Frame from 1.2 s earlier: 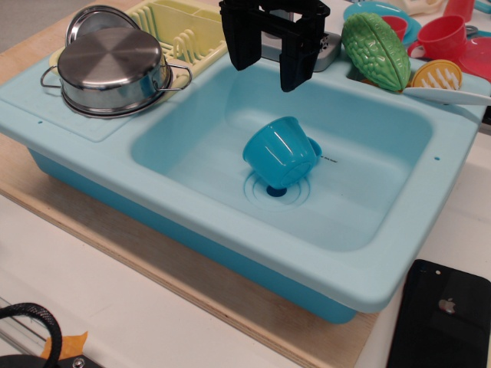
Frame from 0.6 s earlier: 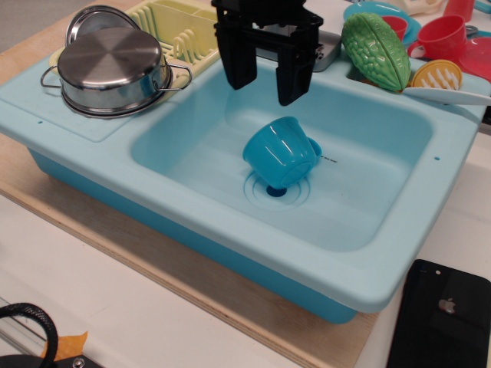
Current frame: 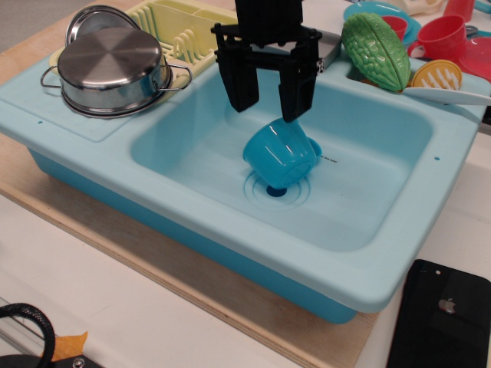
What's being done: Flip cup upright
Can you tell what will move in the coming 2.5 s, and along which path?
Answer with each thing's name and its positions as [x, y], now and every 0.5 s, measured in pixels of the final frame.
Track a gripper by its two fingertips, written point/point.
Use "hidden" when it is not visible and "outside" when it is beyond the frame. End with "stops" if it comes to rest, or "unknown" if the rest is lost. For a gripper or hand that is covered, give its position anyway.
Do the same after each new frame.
blue plastic cup: [281, 153] [281, 153] [277, 151] [270, 151] [272, 157] [275, 163]
black robot gripper: [246, 107]/[293, 118] [260, 130]/[304, 138] [278, 148]/[306, 154] [289, 158]/[300, 163] [286, 151]/[307, 162] [283, 143]/[315, 159]

